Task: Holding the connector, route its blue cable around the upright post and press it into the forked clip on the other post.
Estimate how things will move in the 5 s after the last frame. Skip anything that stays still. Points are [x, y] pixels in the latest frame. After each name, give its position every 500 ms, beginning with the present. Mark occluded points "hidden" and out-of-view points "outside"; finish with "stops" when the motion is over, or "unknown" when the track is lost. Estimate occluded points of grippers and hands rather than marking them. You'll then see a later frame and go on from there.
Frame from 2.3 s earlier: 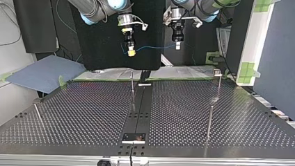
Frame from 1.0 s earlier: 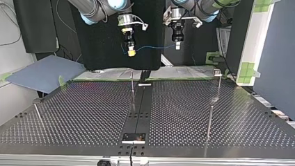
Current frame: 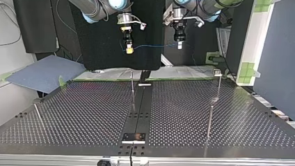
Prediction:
blue cable: [164, 46] [164, 46] [166, 47] [171, 50] [173, 52] [173, 59] [175, 69] [180, 80] [186, 89] [189, 95] [192, 101]
yellow connector: [130, 50] [130, 50] [135, 51] [144, 53] [142, 54] [134, 58] [134, 66] [137, 76] [141, 85] [140, 94] [140, 104]
robot's left gripper: [179, 47] [181, 48] [181, 50] [184, 54] [193, 56] [201, 60] [205, 64] [212, 70] [219, 78] [229, 89] [240, 101]
robot's right gripper: [130, 50] [130, 50] [135, 49] [146, 52] [145, 53] [132, 56] [135, 65] [137, 76] [145, 84] [144, 93] [144, 102]

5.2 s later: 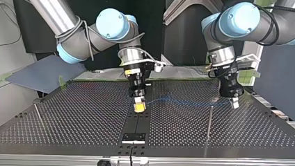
blue cable: [194, 104] [194, 116] [197, 122] [197, 123] [194, 121] [190, 118] [188, 114] [186, 111] [183, 109] [180, 107] [178, 104]
yellow connector: [140, 107] [132, 116] [136, 116] [136, 116] [136, 113] [137, 108] [140, 101] [138, 95] [131, 89] [120, 85] [114, 75]
robot's left gripper: [236, 106] [239, 123] [245, 133] [243, 132] [238, 130] [227, 124] [223, 123] [223, 121] [215, 116] stops
robot's right gripper: [140, 106] [133, 115] [137, 115] [137, 114] [136, 111] [138, 107] [141, 98] [139, 92] [132, 87] [121, 84] [111, 79]

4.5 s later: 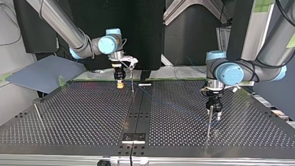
blue cable: [180, 107] [178, 104] [176, 101] [174, 98] [174, 96] [174, 94] [173, 90] [172, 85] [171, 79] [172, 76] [171, 76]
yellow connector: [120, 85] [114, 75] [108, 65] [103, 57] [106, 56] [109, 56] [111, 51] [113, 46] [115, 41] [113, 47] [108, 52]
robot's right gripper: [121, 84] [111, 79] [106, 68] [105, 55] [106, 56] [110, 56] [113, 51] [115, 43] [115, 40] [113, 45] [109, 51]

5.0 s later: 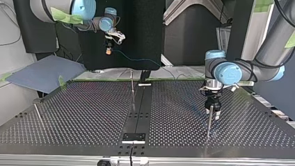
yellow connector: [108, 52] [107, 61] [104, 67] [102, 70] [101, 68] [102, 65] [102, 63] stops
robot's left gripper: [213, 115] [213, 115] [213, 115] [212, 115] [212, 115] [212, 114] [213, 112] [225, 105] [235, 96] [245, 92] [249, 95]
robot's right gripper: [109, 51] [108, 60] [107, 66] [101, 71] [104, 67] [105, 64] [103, 62] stops

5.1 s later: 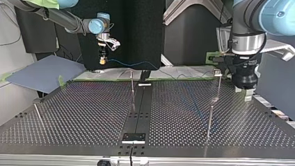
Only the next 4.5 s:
robot's left gripper: [245, 94] [232, 104] [227, 104] [227, 100] [224, 100] [207, 103] [190, 101] [183, 96] [191, 101] [197, 97]

